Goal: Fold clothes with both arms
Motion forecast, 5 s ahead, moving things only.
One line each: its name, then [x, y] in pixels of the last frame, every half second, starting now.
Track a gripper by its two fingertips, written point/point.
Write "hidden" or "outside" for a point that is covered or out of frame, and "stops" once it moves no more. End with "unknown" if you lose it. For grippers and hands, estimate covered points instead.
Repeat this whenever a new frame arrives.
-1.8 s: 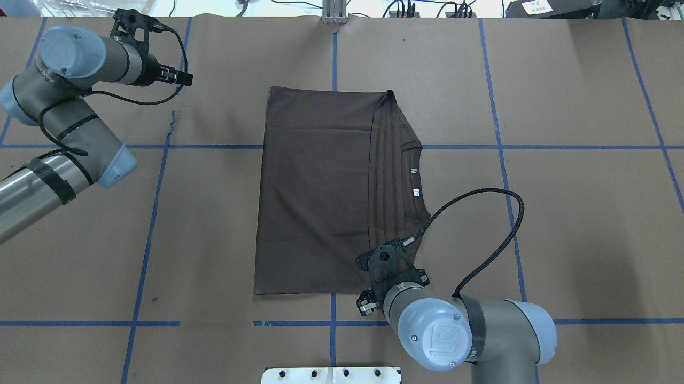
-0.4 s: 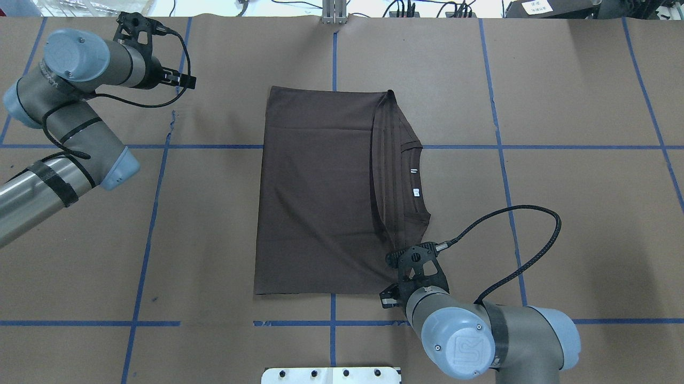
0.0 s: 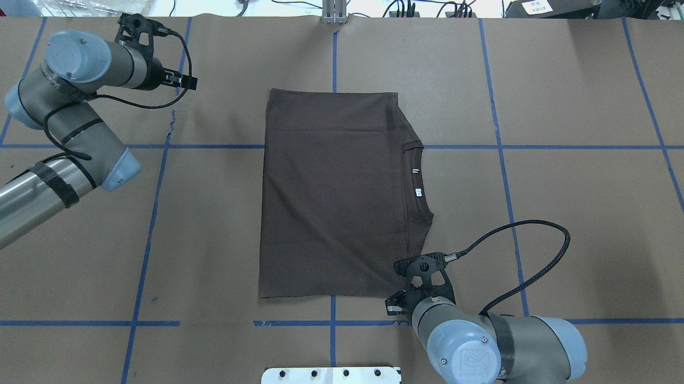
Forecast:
robot's left gripper: [160, 75]/[195, 84] [171, 82]/[205, 89] [201, 156]/[234, 155] [239, 242]/[269, 228] [257, 279]/[272, 269] [257, 286]/[272, 277] [259, 292]/[274, 283] [260, 296]/[275, 287] [260, 297]/[276, 288] [261, 298]/[277, 290] [270, 298]/[285, 290]
robot's right gripper: [409, 289]/[412, 288] [396, 274]/[427, 270] [411, 260]/[451, 261] [430, 248]/[468, 253] [433, 243]/[471, 249] stops

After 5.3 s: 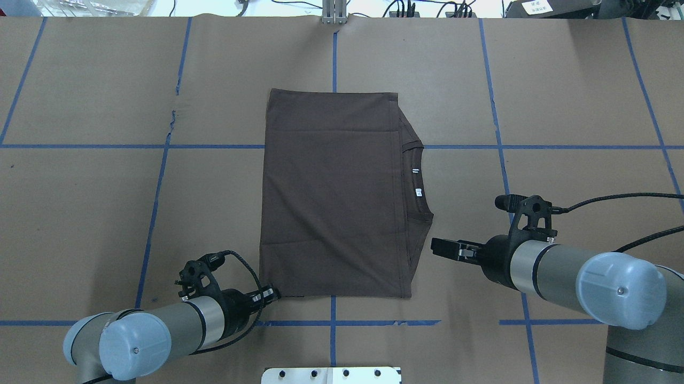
dark brown T-shirt: [340, 194] [340, 194] [340, 194] [340, 194] [340, 194] [340, 194] [340, 194] [340, 194] [340, 194] [337, 200] [336, 221]
robot's right gripper: [433, 243]/[471, 249] [432, 243]/[471, 249] [404, 234]/[441, 250] [391, 244]/[428, 260] [392, 257]/[425, 270] [393, 263]/[420, 273] [395, 267]/[417, 275] [394, 268]/[413, 275] [396, 269]/[399, 270] [395, 262]/[397, 263] [403, 262]/[405, 263]

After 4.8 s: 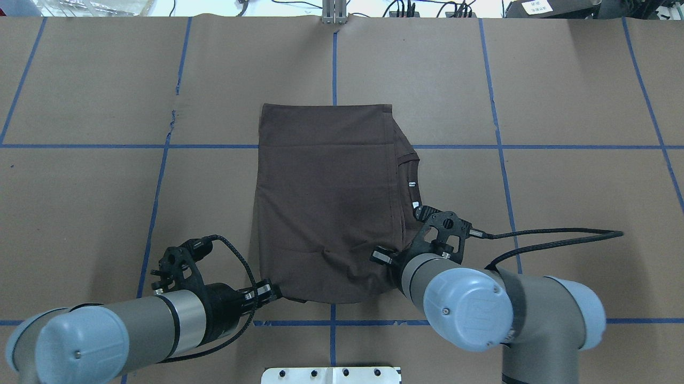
dark brown T-shirt: [335, 204] [337, 227] [338, 227] [340, 219] [340, 215] [340, 215] [339, 212] [339, 211] stops
robot's left gripper: [279, 291]/[280, 291] [260, 301]/[260, 301] [271, 232]/[272, 231] [272, 177]/[272, 177] [270, 167]/[271, 167] [275, 168]/[275, 167] [263, 176]/[287, 170] [246, 179]/[285, 174] stops
robot's right gripper: [394, 258]/[396, 258] [418, 273]/[420, 274] [407, 247]/[409, 248] [393, 201]/[395, 202] [384, 186]/[386, 187] [388, 180]/[390, 180] [364, 172]/[387, 179] [333, 190]/[372, 198] [339, 199]/[377, 203] [362, 172]/[399, 174] [384, 121]/[420, 125]

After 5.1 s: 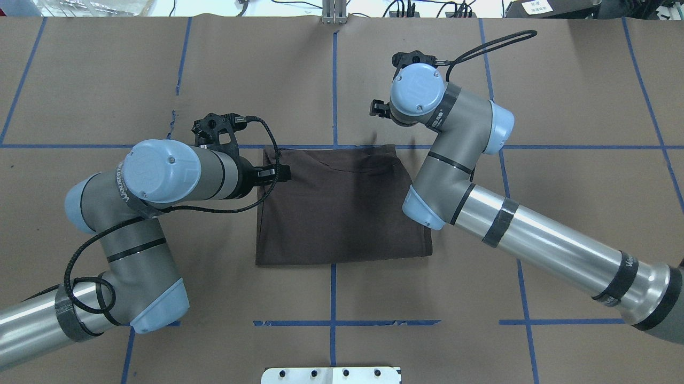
robot's left gripper: [246, 182]/[285, 176] [257, 180]/[295, 174] [246, 160]/[282, 156] [208, 136]/[245, 136] [197, 124]/[236, 128] [107, 103]/[156, 120] outside outside outside outside outside
robot's right gripper: [384, 117]/[420, 121] [380, 107]/[416, 113] [383, 110]/[419, 115] [385, 111]/[422, 116] [401, 107]/[439, 113] [529, 115]/[577, 111] outside outside outside stops

